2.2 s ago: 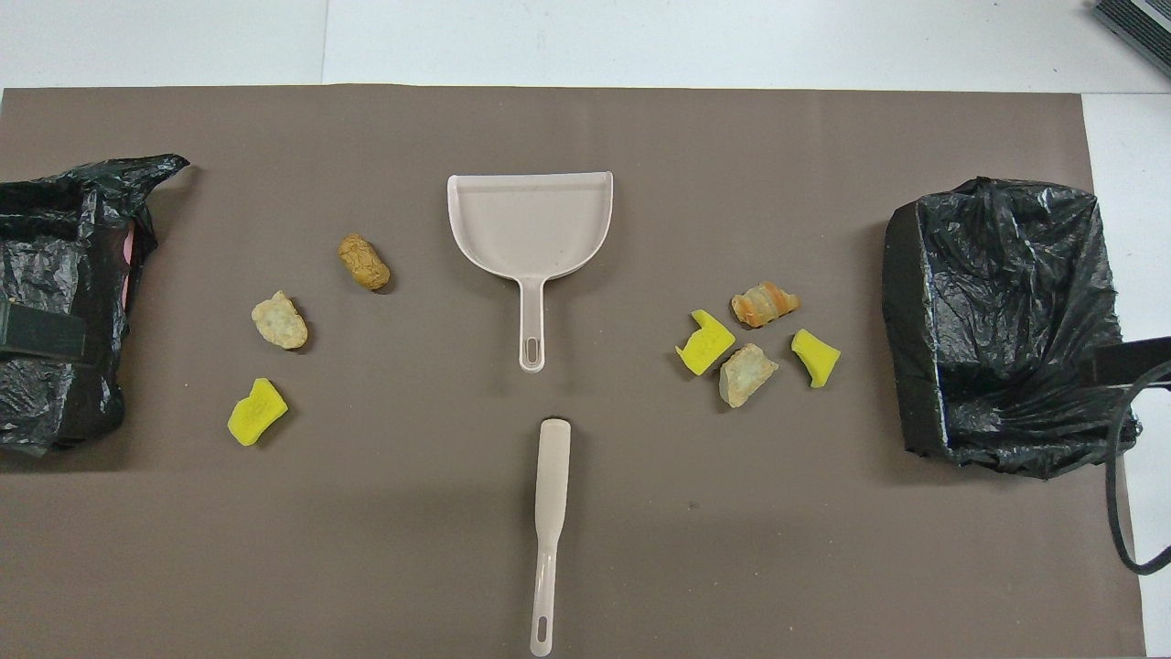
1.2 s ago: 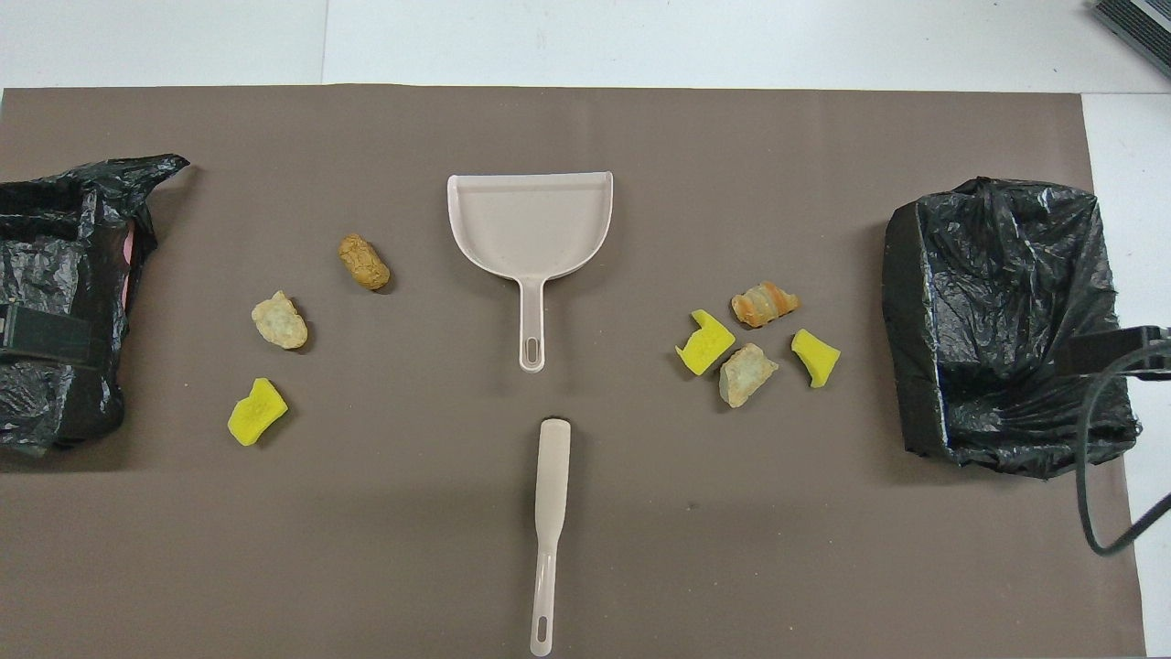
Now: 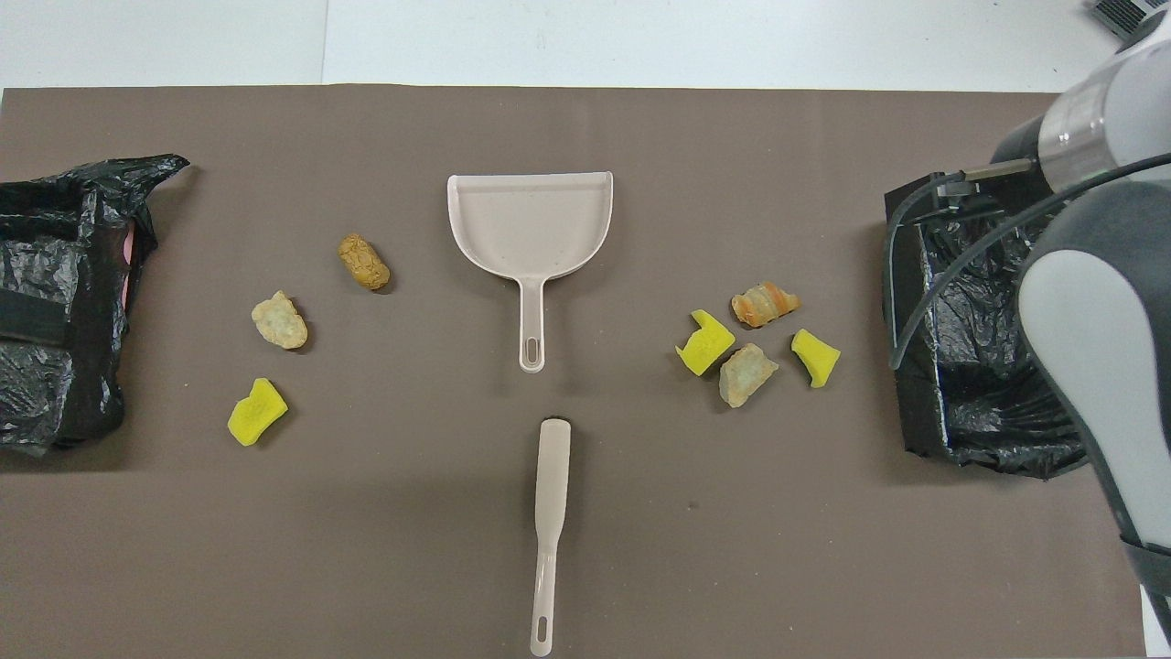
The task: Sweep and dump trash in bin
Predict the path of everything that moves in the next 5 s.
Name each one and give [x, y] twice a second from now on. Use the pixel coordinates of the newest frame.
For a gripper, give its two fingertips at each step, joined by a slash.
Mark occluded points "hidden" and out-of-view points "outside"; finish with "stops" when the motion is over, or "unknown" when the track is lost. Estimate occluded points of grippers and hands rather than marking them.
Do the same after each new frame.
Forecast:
beige dustpan: [531, 247] [531, 247] [531, 247] [531, 247] [531, 247] [531, 247] [530, 246] [529, 245] [548, 231] [584, 215] [597, 239]
robot's left gripper: [63, 336]/outside [64, 315]/outside [70, 327]/outside [84, 330]/outside [98, 335]/outside [121, 351]/[7, 353] [152, 374]/[42, 371] [269, 442]/[170, 424] [390, 488]/[303, 470] [492, 531]/[412, 516] [574, 554]/[503, 542]
robot's right gripper: [987, 204]/[891, 216] [867, 190]/[782, 192] [708, 252]/[632, 248] [586, 288]/[516, 287] [572, 305]/[506, 306] [564, 311]/[511, 314] [559, 311]/[513, 314] [550, 316]/[527, 317] [591, 291]/[569, 298] [652, 266]/[635, 280] [675, 271]/[664, 290]

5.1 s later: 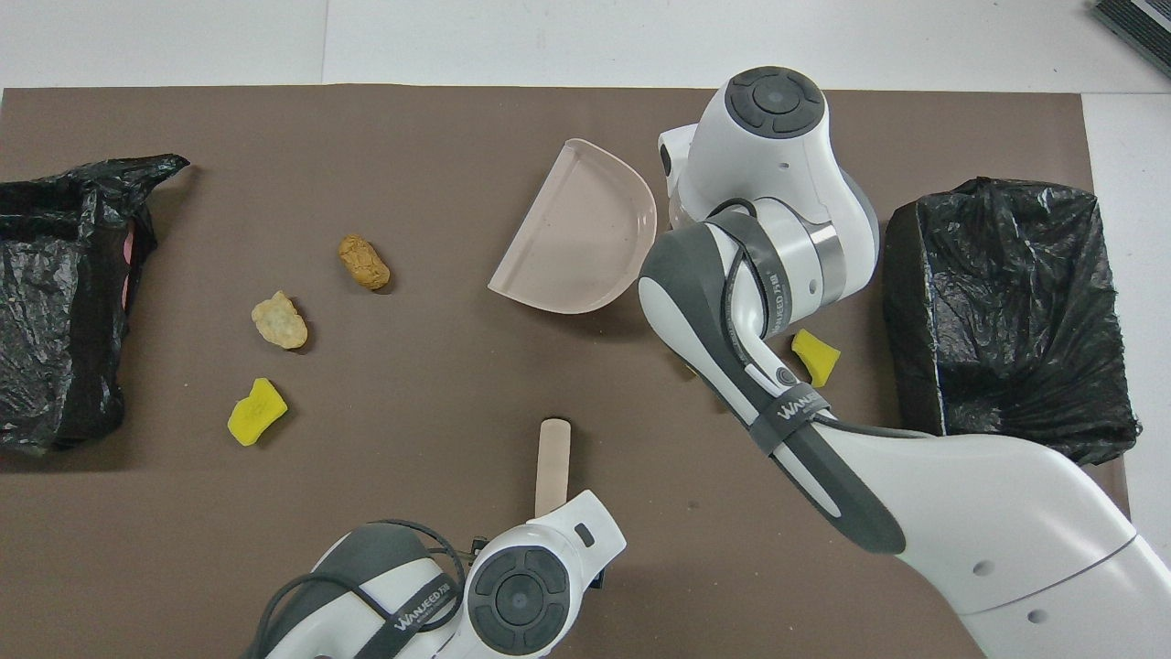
beige dustpan: [598, 242] [603, 260] [604, 276] [605, 280] [574, 301] [536, 330] [515, 345] [502, 350] stops
beige hand brush: [549, 531] [549, 531] [549, 531] [488, 520] [348, 487] [243, 488] [230, 468] [252, 414] [332, 406] [410, 417] [417, 390]
pale bread piece: [280, 320] [280, 320] [280, 320] [280, 320] [280, 320] [280, 320] [282, 317] [285, 311] [348, 294] [403, 286] [397, 289]
yellow sponge piece: [256, 412] [256, 412] [256, 412] [256, 412] hidden [256, 412] [268, 395] [288, 365] [366, 343] [453, 349] [504, 359]
robot's left gripper: [577, 559]/[507, 547] [576, 585]/[523, 577] [558, 585]/[537, 584] [515, 585]/[494, 585] [361, 525]/[339, 532] [282, 529]/[262, 543] [291, 503]/[275, 519] [305, 453]/[287, 465] [347, 453]/[327, 457] [436, 481]/[417, 480] [428, 447]/[408, 445]
robot's right gripper: [682, 271]/[672, 290] [695, 273]/[689, 293] [696, 280]/[692, 301] [697, 284]/[693, 305] [674, 296]/[669, 317] [619, 331]/[614, 353] [593, 349]/[586, 370] [583, 357]/[576, 378] stops

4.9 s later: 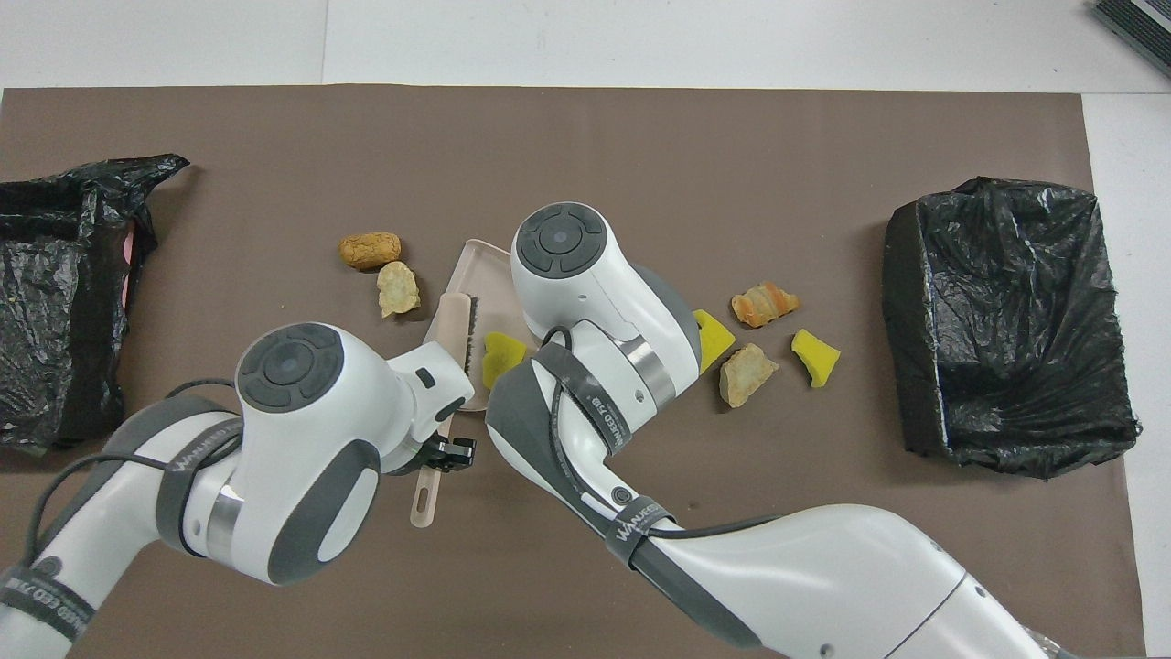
beige dustpan: [503, 346] [503, 346] [503, 346] [503, 346] [503, 346] [503, 346] [502, 346] [507, 334] [556, 295] [681, 256] [859, 263]
beige hand brush: [439, 406] [319, 326] [245, 288] [285, 309] [361, 338] [396, 375] [357, 406] [380, 473] [449, 547] [498, 588] [508, 596]
brown nugget: [370, 249] [370, 249] [370, 249] [384, 250] [449, 260] [490, 275] [491, 274] [502, 261] [561, 223] [693, 183] [858, 189]
pale bread piece: [397, 289] [397, 289] [397, 289] [402, 293] [431, 318] [473, 357] [462, 349] [467, 331] [515, 286] [636, 242] [805, 253]
yellow sponge piece: [503, 359] [505, 360] [505, 362] [505, 362] [506, 362] [512, 361] [511, 360] [516, 349] [563, 318] [684, 287] [860, 298]
robot's left gripper: [448, 463]/[428, 461] [308, 372]/[288, 367] [218, 339]/[199, 332] [268, 358]/[251, 351] [339, 389]/[324, 379] [375, 425]/[360, 413] [335, 459]/[314, 452] [395, 526]/[373, 526] [454, 610]/[433, 610] [516, 656]/[496, 657] outside
robot's right gripper: [584, 358]/[575, 378] [584, 358]/[575, 378] [586, 362]/[577, 382] [585, 364]/[575, 384] [585, 364]/[575, 384] [585, 364]/[575, 384] [585, 364]/[574, 384] [583, 365]/[571, 384] [628, 330]/[614, 349] [757, 304]/[738, 322] [966, 314]/[951, 334]

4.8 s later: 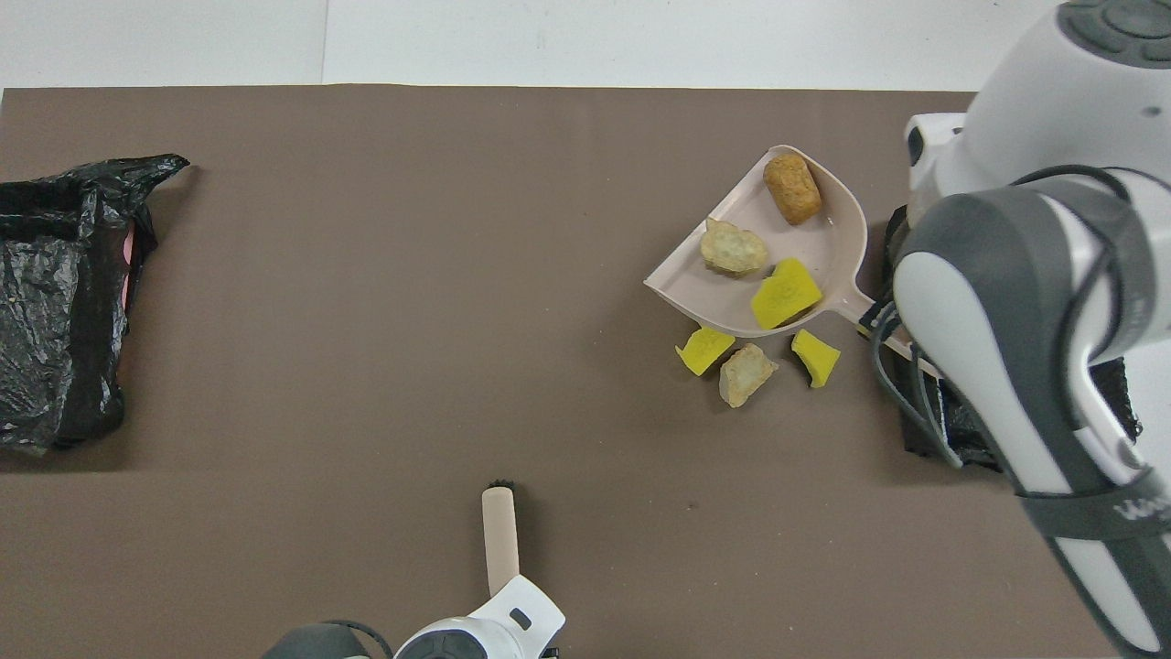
beige dustpan: [783, 262] [997, 268] [1123, 287] [1148, 306] [1159, 299] [1121, 292] [993, 258] [762, 262] [584, 267] [510, 288] [489, 299]
brown nugget: [792, 187] [982, 195] [1077, 214] [997, 265] [971, 305] [961, 320] stops
pale bread piece: [734, 247] [938, 268] [1042, 307] [977, 363] [966, 398] [962, 412] [962, 412] hidden [962, 412] stops
yellow sponge piece: [785, 293] [1001, 306] [1107, 325] [1023, 369] [1014, 393] [1010, 403] [1010, 403] hidden [1010, 403] stops
robot's left gripper: outside outside [544, 631]/[484, 632] [524, 416]/[451, 421] [356, 322]/[265, 323] [159, 313]/[51, 315] [100, 317]/outside [103, 323]/outside [100, 339]/outside stops
robot's right gripper: [882, 314]/[864, 333] [1139, 312]/[1127, 334] outside outside outside outside [1086, 360]/[1052, 374] [794, 368]/[763, 369] [585, 353]/[558, 349] [497, 370]/[474, 366] [489, 379]/[466, 377]

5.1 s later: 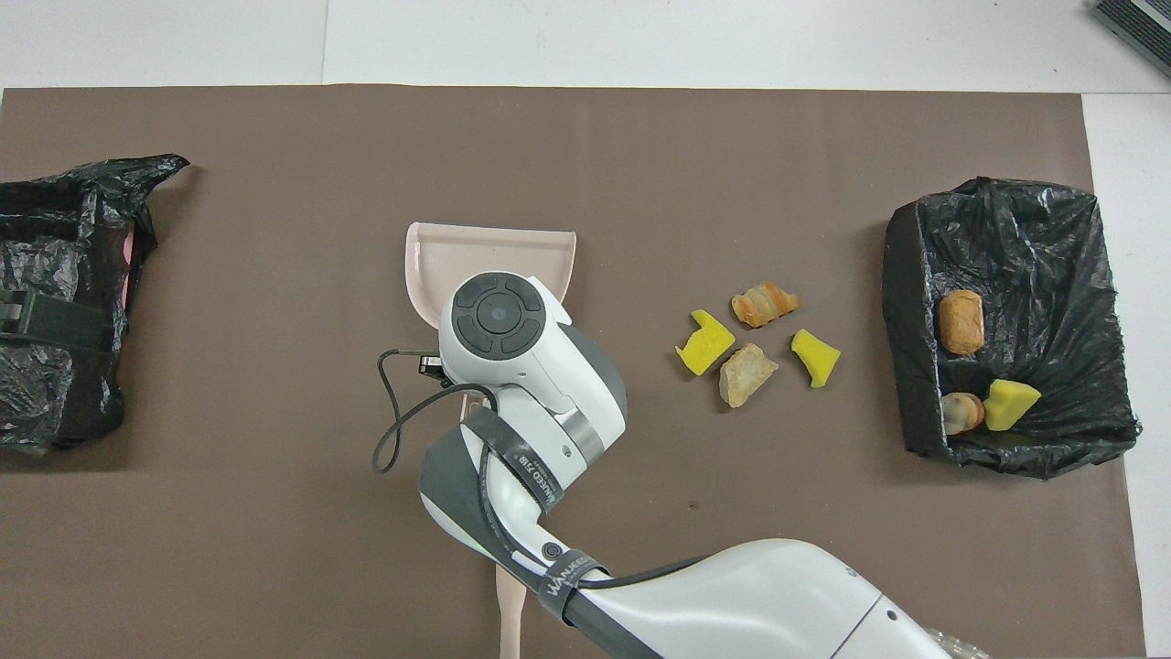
beige dustpan: [489, 300] [503, 285] [502, 282] [501, 282] [501, 282] [501, 282] [501, 282] [501, 282] [501, 282] [506, 280] [489, 287]
beige hand brush: [510, 593] [510, 593] [510, 593] [510, 593] [510, 593] [510, 593] [510, 593] [511, 593] [512, 593] [511, 593] [639, 556]
robot's left gripper: [100, 338]/outside [100, 338]/outside [104, 339]/outside [105, 337]/outside [168, 296]/[59, 280] [355, 279]/[268, 260] [498, 318]/[424, 307] [518, 351]/[451, 343] [515, 360]/[463, 353] [498, 365]/[476, 361] [442, 368]/[422, 355]
robot's right gripper: [491, 378]/[468, 376] [511, 359]/[488, 358] [516, 349]/[471, 347] [558, 363]/[485, 361] [558, 535]/[476, 540] [551, 649]/[474, 654] [555, 657]/outside outside outside outside [643, 649]/[620, 648]

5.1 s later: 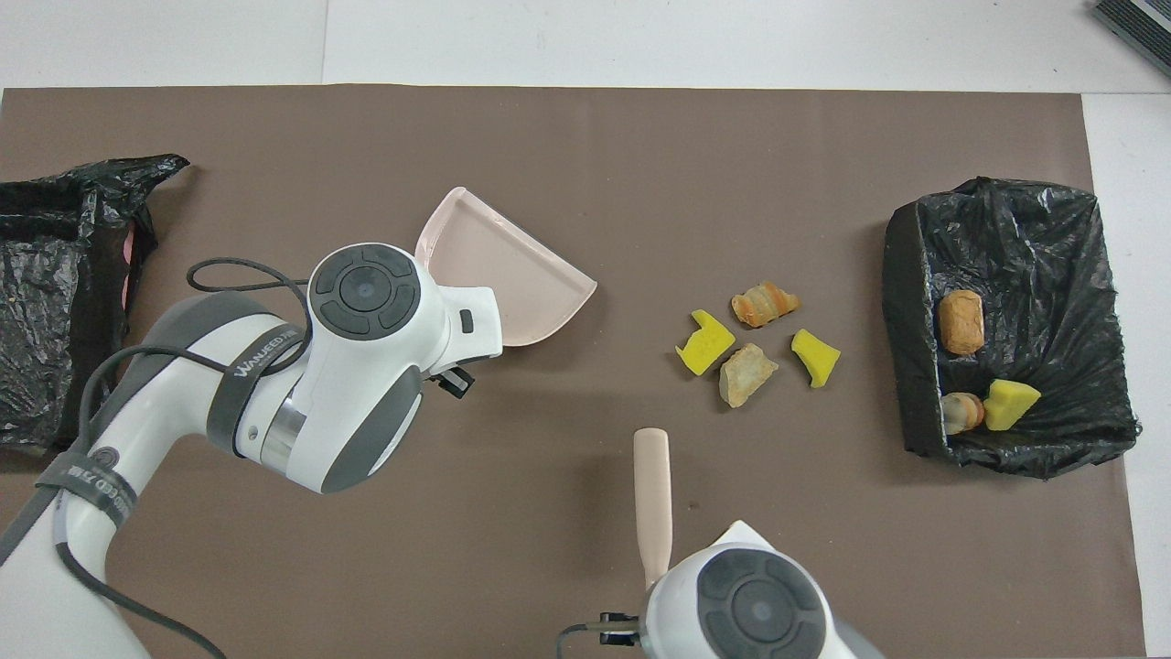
beige dustpan: [487, 287] [499, 316] [513, 349] [523, 359] [523, 360] [521, 362] [520, 363] [517, 368] [512, 375] stops
beige hand brush: [655, 551] [731, 477] [820, 389] [785, 378] [680, 397] [583, 408] [625, 422] [727, 452] [635, 455] [593, 451] [677, 385]
notched yellow sponge piece: [704, 342] [704, 342] [704, 342] [694, 348] [615, 378] [536, 403] [533, 403] [536, 405] [526, 412] [508, 410] [505, 408]
orange striped pastry piece: [763, 304] [762, 304] [761, 304] [726, 310] [629, 332] [542, 350] [544, 351] [544, 353] [537, 359] [526, 355] [525, 353]
pale bread chunk: [747, 375] [747, 375] [747, 375] [734, 380] [667, 398] [623, 409] [638, 415] [632, 417] [596, 417] [551, 411] [563, 410]
small yellow sponge wedge: [816, 357] [815, 357] [814, 357] hidden [690, 368] [607, 364] [613, 341] [608, 340] [600, 339] [577, 340] [578, 345]
robot's left gripper: [436, 369]/[416, 355] [405, 366]/[394, 345] [427, 392]/[421, 370] [434, 397]/[427, 375] [432, 400]/[426, 378] [431, 401]/[425, 379] [431, 401]/[425, 379] [422, 400]/[417, 378] stops
robot's right gripper: [662, 639]/[639, 638] [824, 504]/[802, 507] [871, 424]/[851, 430] [798, 434]/[779, 439] [670, 463]/[652, 467] [593, 476]/[575, 478] [749, 465]/[727, 468] [763, 512]/[743, 515] [658, 514]/[640, 516] [618, 513]/[599, 515] [722, 440]/[703, 447]

